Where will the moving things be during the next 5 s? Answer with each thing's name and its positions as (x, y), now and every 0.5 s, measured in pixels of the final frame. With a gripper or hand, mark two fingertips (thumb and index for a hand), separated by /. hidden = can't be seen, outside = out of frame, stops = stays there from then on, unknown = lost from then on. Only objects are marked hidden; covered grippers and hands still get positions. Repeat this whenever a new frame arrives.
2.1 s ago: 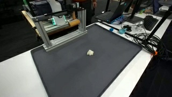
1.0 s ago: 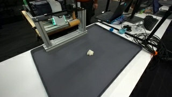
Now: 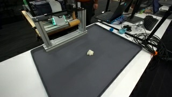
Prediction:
gripper: (67, 3)/(77, 1) (67, 4)/(77, 3) (67, 5)/(77, 3) (69, 7)/(77, 5) (70, 7)/(76, 6) (69, 7)/(77, 5) (69, 7)/(76, 5) (69, 7)/(76, 6) (70, 7)/(75, 6) (69, 7)/(76, 5) (70, 7)/(75, 6)

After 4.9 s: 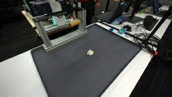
gripper: (70, 7)/(75, 6) (70, 7)/(75, 6) (69, 6)/(76, 5) (70, 7)/(76, 5) (70, 6)/(76, 4) (71, 6)/(75, 4) (70, 6)/(76, 4) (70, 6)/(75, 5) (70, 6)/(75, 5) (70, 6)/(75, 5) (70, 6)/(78, 4)

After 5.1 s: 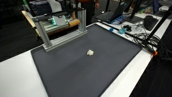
wooden hand roller: (74, 20) (75, 20) (75, 20) (74, 20) (74, 20) (77, 24) (80, 27) (86, 28) (91, 32) (91, 40) (90, 43)
human hand: (96, 8)/(97, 9) (96, 8)/(97, 9) (96, 8)/(97, 9) (96, 8)/(98, 9) (96, 8)/(98, 9) (96, 8)/(97, 9) (96, 8)/(97, 10) (102, 8)/(103, 9) (104, 8)/(106, 9) (102, 9)/(104, 10) (102, 9)/(104, 11)
gripper: (70, 6)/(77, 4) (70, 7)/(77, 5) (71, 7)/(76, 6) (70, 7)/(76, 6) (70, 7)/(75, 6) (72, 7)/(77, 6) (73, 9)/(80, 8) (78, 13)/(84, 11) (90, 16)/(96, 14) (87, 25)/(94, 24) (86, 30)/(92, 29)

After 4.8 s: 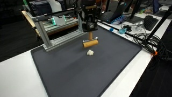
wooden hand roller: (91, 41) (89, 46) (90, 48) (91, 49) (90, 49) (89, 48) (89, 48) (90, 49) (90, 49) (86, 45) (88, 44)
gripper: (87, 27)/(93, 26) (86, 33)/(92, 32) (87, 36)/(93, 35) (87, 37)/(93, 36) (87, 37)/(93, 36) (87, 37)/(93, 36) (86, 36)/(92, 35) (88, 38)/(94, 37) (88, 37)/(94, 37) (85, 35)/(91, 34) (86, 33)/(92, 32)

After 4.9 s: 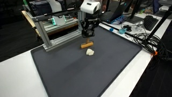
wooden hand roller: (87, 44) (92, 46) (91, 48) (88, 46) (89, 45) (88, 45) (88, 46) (88, 48) (90, 50) (93, 55) (89, 39)
gripper: (86, 33)/(91, 32) (90, 33)/(95, 32) (89, 36)/(94, 35) (87, 36)/(92, 35) (87, 34)/(92, 33) (86, 33)/(92, 32) (86, 34)/(92, 33) (86, 36)/(92, 35) (87, 38)/(93, 37) (90, 43)/(96, 41) (88, 23)/(94, 21)

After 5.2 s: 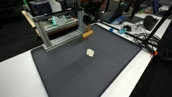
wooden hand roller: (88, 32) (88, 33) (94, 35) (95, 41) (93, 47) (91, 50) (91, 51) (88, 52) (83, 51) (85, 51) (87, 51)
gripper: (88, 19)/(92, 18) (88, 20)/(92, 19) (95, 20)/(97, 18) (95, 26)/(96, 22) (93, 33)/(94, 29) (90, 38)/(91, 34) (92, 39)/(92, 35) (87, 40)/(88, 36) (82, 41)/(83, 37) (83, 40)/(84, 37) (87, 39)/(88, 35)

